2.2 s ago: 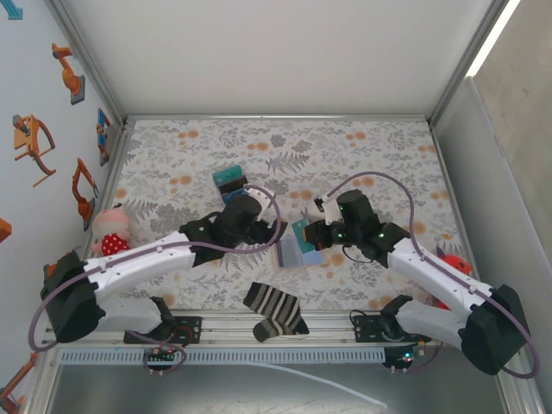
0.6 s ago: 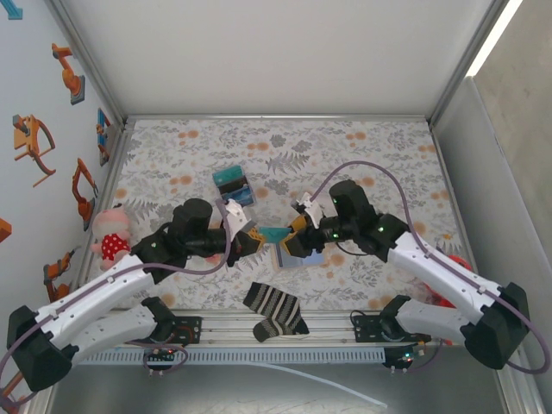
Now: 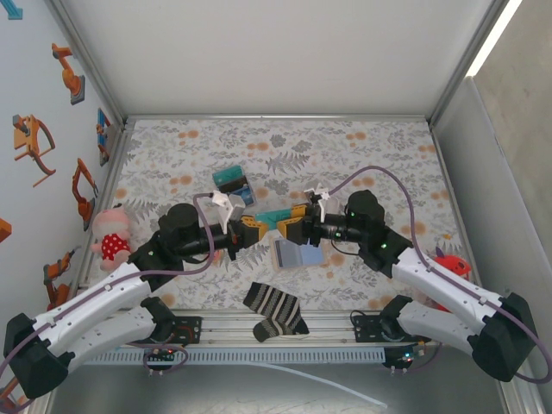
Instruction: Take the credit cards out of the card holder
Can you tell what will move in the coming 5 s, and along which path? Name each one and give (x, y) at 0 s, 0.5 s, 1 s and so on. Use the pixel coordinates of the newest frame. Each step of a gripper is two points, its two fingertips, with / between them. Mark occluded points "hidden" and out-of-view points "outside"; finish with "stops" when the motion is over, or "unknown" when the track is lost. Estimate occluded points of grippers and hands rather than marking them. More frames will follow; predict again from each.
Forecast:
teal credit card: (274, 219) (273, 224) (278, 229) (276, 231) (263, 213) (239, 184) (229, 172) stops
robot's left gripper: (266, 227)/(266, 227) (261, 219)/(266, 230) (263, 207)/(269, 222) (271, 222)/(273, 230) (267, 219)/(267, 219) (234, 181)/(234, 181) (226, 171)/(226, 171) (228, 168)/(228, 168) (226, 170)/(228, 173) (222, 159)/(229, 171) (204, 166)/(228, 185)
robot's right gripper: (278, 225)/(281, 217) (279, 226)/(279, 226) (282, 231)/(282, 231) (280, 234)/(280, 234) (283, 230)/(291, 217) (287, 220)/(299, 211) (292, 213)/(306, 206) (297, 210)/(312, 204) (299, 209)/(315, 203) (301, 213)/(315, 208) (295, 231)/(309, 227)

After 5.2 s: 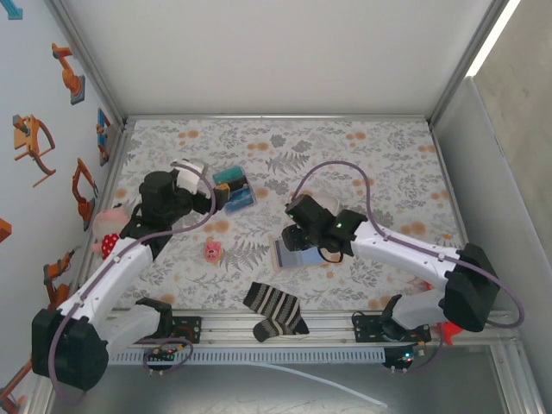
robot's left gripper: (197, 172)/(224, 187) (180, 184)/(211, 188) (176, 188)/(207, 189) (177, 192)/(207, 192) (177, 193)/(208, 193) (178, 191)/(208, 191) (184, 188)/(215, 191) (191, 184)/(222, 189) (193, 189)/(224, 197) (204, 198)/(235, 209) (223, 209)/(251, 225)
robot's right gripper: (289, 237)/(303, 232) (283, 245)/(295, 241) (286, 250)/(294, 248) (279, 254)/(290, 251) (279, 257)/(291, 254) (285, 254)/(287, 254) (281, 253)/(283, 253) (284, 250)/(287, 249) (293, 248)/(296, 247) (306, 249)/(312, 248) (320, 251)/(326, 252)

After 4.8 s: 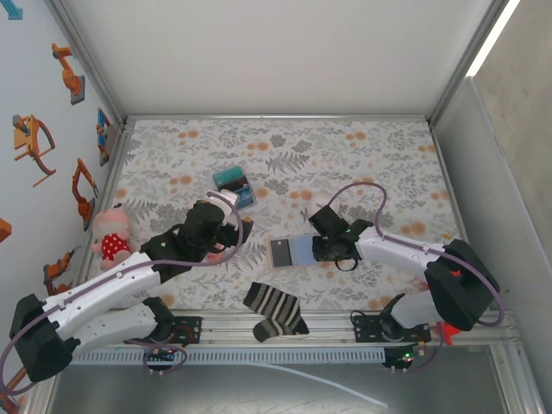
robot's left gripper: (215, 204)/(245, 219) (229, 217)/(256, 234) (238, 228)/(263, 244) (241, 233)/(265, 250) (246, 231)/(270, 249) (248, 230)/(271, 248) stops
robot's right gripper: (318, 252)/(324, 252) (318, 245)/(323, 245) (300, 241)/(304, 242) (292, 244)/(296, 245) (289, 246)/(294, 247) (290, 248)/(295, 249) stops

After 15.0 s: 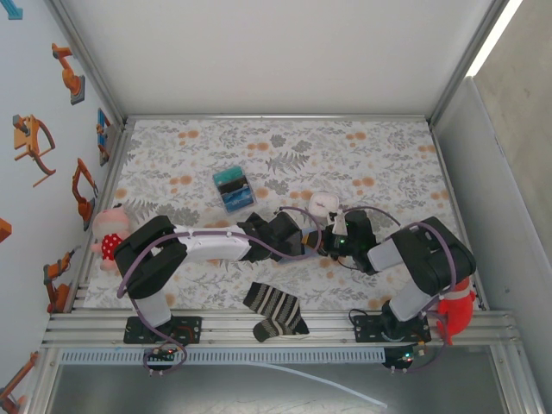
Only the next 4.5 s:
black credit card: (295, 243) (296, 243) (297, 242) (298, 242) (298, 241) (299, 241) (301, 240) (315, 227) (301, 225) (288, 235)
robot's left gripper: (259, 222)/(280, 242) (258, 222)/(279, 242) (255, 218)/(276, 239) (259, 213)/(280, 235) (267, 216)/(285, 238) (267, 216)/(285, 239) (261, 217)/(280, 240) (254, 203)/(277, 224) (231, 193)/(260, 209) (253, 208)/(271, 235)
robot's right gripper: (303, 240)/(303, 240) (305, 239)/(305, 239) (306, 239)/(306, 239) (306, 239)/(306, 239) (306, 239)/(307, 239) (300, 238)/(301, 240) (303, 237)/(303, 237) (318, 223)/(318, 223) (309, 220)/(309, 220) (287, 232)/(287, 232)

